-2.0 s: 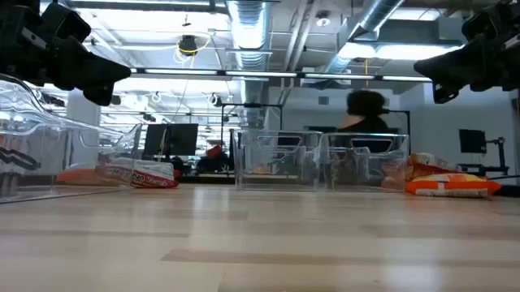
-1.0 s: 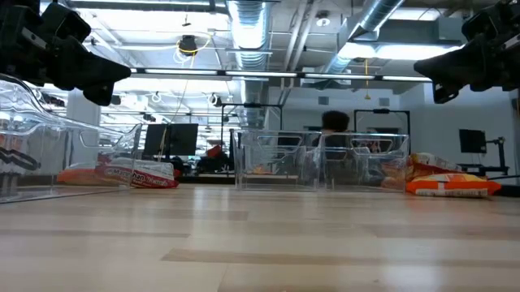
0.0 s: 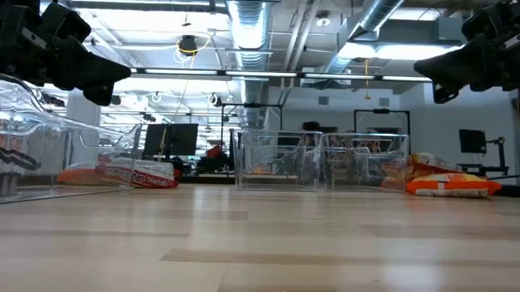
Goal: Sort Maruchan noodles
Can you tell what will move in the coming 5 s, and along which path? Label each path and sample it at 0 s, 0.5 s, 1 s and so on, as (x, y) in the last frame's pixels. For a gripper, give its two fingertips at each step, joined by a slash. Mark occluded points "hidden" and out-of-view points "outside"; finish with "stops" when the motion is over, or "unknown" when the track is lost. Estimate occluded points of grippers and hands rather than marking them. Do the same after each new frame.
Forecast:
robot's right gripper: (417, 70)/(414, 72) (417, 70)/(414, 73) (417, 70)/(414, 73) (417, 70)/(414, 73) (417, 70)/(414, 73) (417, 70)/(414, 73) (417, 70)/(414, 73) (417, 46)/(414, 50) (398, 31)/(398, 35) (425, 111)/(443, 112) (416, 141)/(434, 139)

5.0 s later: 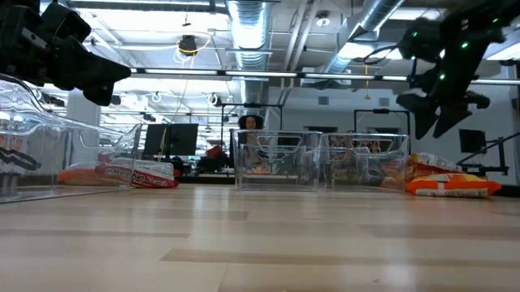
red Maruchan noodle packet: (422, 168) (422, 169) (422, 169) (424, 165) (408, 124) (378, 104) (352, 137) (360, 175) stops
robot's left gripper: (128, 71)/(128, 71) (128, 71)/(128, 71) (128, 71)/(128, 71) (128, 71)/(128, 71) (128, 71)/(128, 71) (128, 71)/(128, 71) (128, 71)/(128, 71) (128, 71)/(128, 71) (128, 71)/(128, 71) (133, 44)/(133, 44) (160, 70)/(162, 68)
robot's right gripper: (416, 141)/(434, 139) (410, 154)/(424, 157) (417, 169)/(429, 170) (424, 162)/(424, 162) (408, 111)/(408, 111) (374, 89)/(374, 89) (350, 123)/(351, 123) (346, 106)/(355, 110) (347, 73)/(351, 84) (342, 38)/(342, 53) (336, 45)/(337, 59)

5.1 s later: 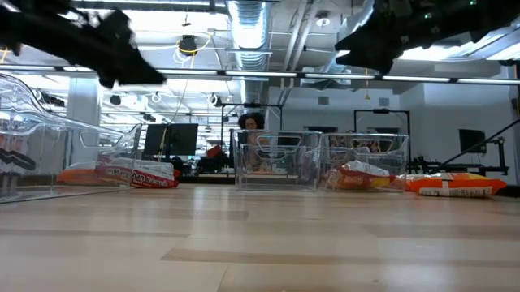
red Maruchan noodle packet: (136, 174) (137, 173) (139, 172) (150, 168) (168, 139) (222, 95) (301, 106) (320, 125) (340, 143) (356, 157) (356, 157)
robot's left gripper: (163, 90)/(167, 88) (161, 136)/(169, 133) (155, 169)/(163, 167) (154, 173)/(155, 173) (176, 117)/(176, 117) (229, 78)/(229, 78) (303, 89)/(303, 89) (339, 99)/(339, 99) (309, 82)/(315, 76) (249, 64)/(250, 55) (185, 1)/outside
robot's right gripper: (334, 51)/(335, 64) (331, 59)/(333, 71) (331, 59)/(333, 71) (331, 59)/(333, 71) (331, 59)/(333, 71) (326, 37)/(328, 50) (326, 24)/(327, 39) (326, 18)/(327, 33) (326, 20)/(327, 35) stops

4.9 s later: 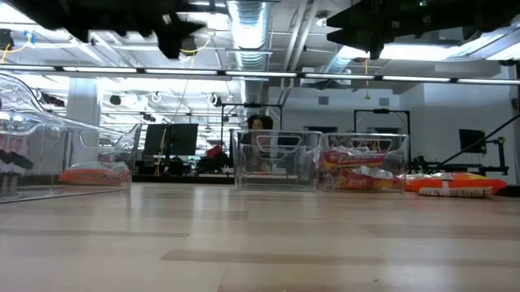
robot's left gripper: (199, 16)/outside outside outside outside outside outside outside outside (110, 5)/(110, 5) (164, 18)/(164, 18) (188, 10)/(188, 10)
robot's right gripper: (326, 23)/(327, 38) (327, 31)/(328, 45) (326, 35)/(328, 47) (325, 45)/(329, 54) (325, 42)/(330, 50) (325, 39)/(330, 47) (324, 37)/(329, 46) (324, 36)/(329, 45) (327, 31)/(325, 46) (343, 0)/(327, 25) (308, 54)/(299, 65)

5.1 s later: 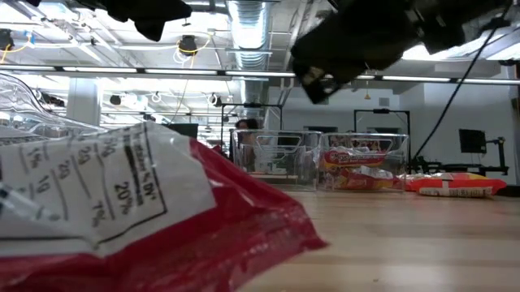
red Maruchan noodle packet: (134, 215) (132, 216) (149, 213) (260, 192) (350, 188) (350, 188) (350, 188) (350, 186) (346, 161) (343, 67) (341, 110)
robot's left gripper: (188, 10)/(188, 10) (183, 0)/(183, 0) outside outside outside (181, 2)/(181, 2) (180, 4)/(180, 4) (180, 6)/(180, 6) (176, 5)/(176, 5) (178, 10)/(178, 10) (179, 10)/(179, 10)
robot's right gripper: (291, 48)/(288, 51) (125, 48)/(125, 49) (115, 200)/(115, 200) (300, 176)/(300, 176) (330, 119)/(330, 119) (336, 120)/(329, 124) (359, 176)/(323, 168) (348, 193)/(339, 190) (354, 143)/(354, 143) (345, 58)/(345, 58) (343, 100)/(343, 100)

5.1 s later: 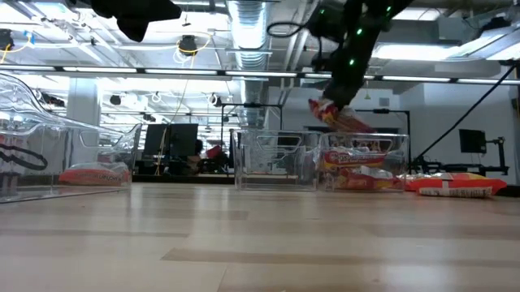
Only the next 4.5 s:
red Maruchan noodle packet: (341, 118) (344, 132) (347, 145) (348, 150) stops
orange Maruchan noodle packet: (457, 185) (457, 185) (457, 185) (457, 185) (457, 185) (457, 185) (457, 185) (460, 184) (442, 185) (392, 188)
robot's left gripper: (179, 11)/(179, 11) (178, 13)/(178, 13) (176, 20)/(176, 20) stops
robot's right gripper: (338, 109)/(338, 109) (337, 121)/(339, 117) (367, 106)/(371, 103) (445, 113)/(446, 113) (466, 158)/(467, 155) (452, 173)/(456, 167) (455, 167)/(455, 166) (457, 173)/(457, 173) (468, 188)/(468, 188) (404, 176)/(404, 177)

